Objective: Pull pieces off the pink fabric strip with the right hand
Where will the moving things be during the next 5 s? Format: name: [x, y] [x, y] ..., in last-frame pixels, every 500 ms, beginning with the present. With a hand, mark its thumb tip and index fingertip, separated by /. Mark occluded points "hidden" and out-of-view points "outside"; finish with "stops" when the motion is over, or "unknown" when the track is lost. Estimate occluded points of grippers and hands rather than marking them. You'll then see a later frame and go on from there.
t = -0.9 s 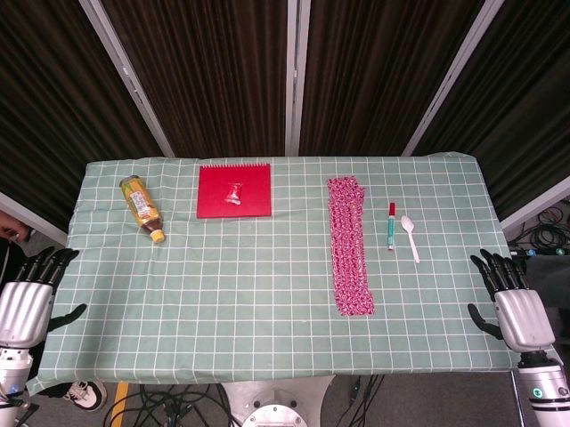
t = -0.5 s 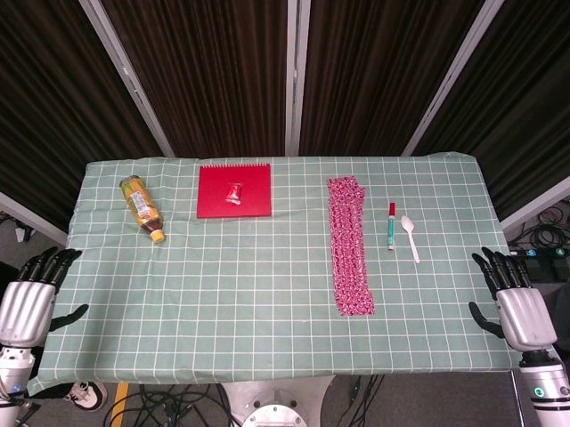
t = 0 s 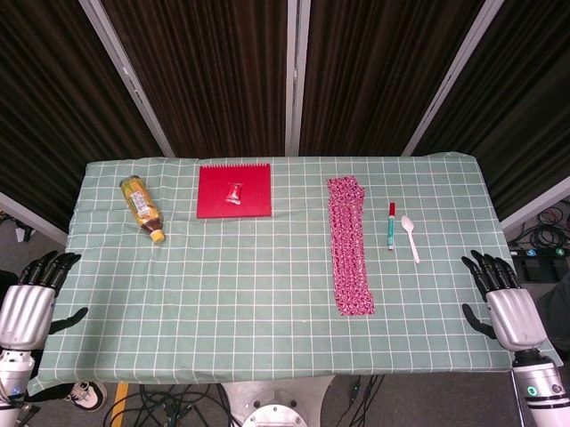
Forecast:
pink patterned piece: [356, 304] [356, 304] [356, 304] [356, 304] [356, 304] [366, 304] [385, 305] [410, 309] [416, 310] stops
left robot hand: [86, 309]/[80, 255] [85, 310]/[79, 257] [83, 310]/[76, 257] [79, 310]/[71, 256] [73, 310]/[63, 257] [70, 311]/[60, 258] [72, 311]/[64, 258] [75, 311]/[67, 258] [75, 310]/[66, 257] [71, 310]/[60, 257] [68, 310]/[57, 258]
right robot hand: [463, 304]/[462, 258] [449, 307]/[429, 272] [416, 326]/[392, 295] [393, 335]/[371, 310] [378, 328]/[358, 306] [382, 327]/[363, 304] [402, 330]/[382, 304] [424, 334]/[405, 307] [409, 324]/[389, 296] [392, 318]/[372, 292] [379, 322]/[359, 297]

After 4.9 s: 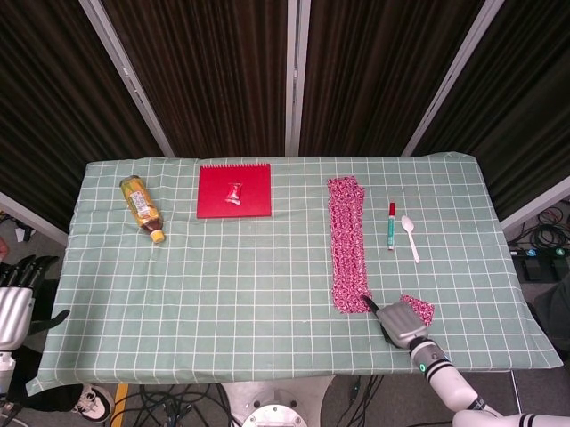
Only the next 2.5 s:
pink patterned piece: [354, 302] [338, 308] [318, 312] [304, 310] stops
left robot hand: [69, 310]/[58, 258] [65, 310]/[53, 257] [58, 310]/[44, 257] [51, 311]/[35, 257] stops
right robot hand: [382, 321]/[362, 296] [366, 326]/[345, 303] [347, 327]/[325, 305] [327, 323]/[305, 301] [331, 309]/[308, 284] [343, 297]/[319, 270]

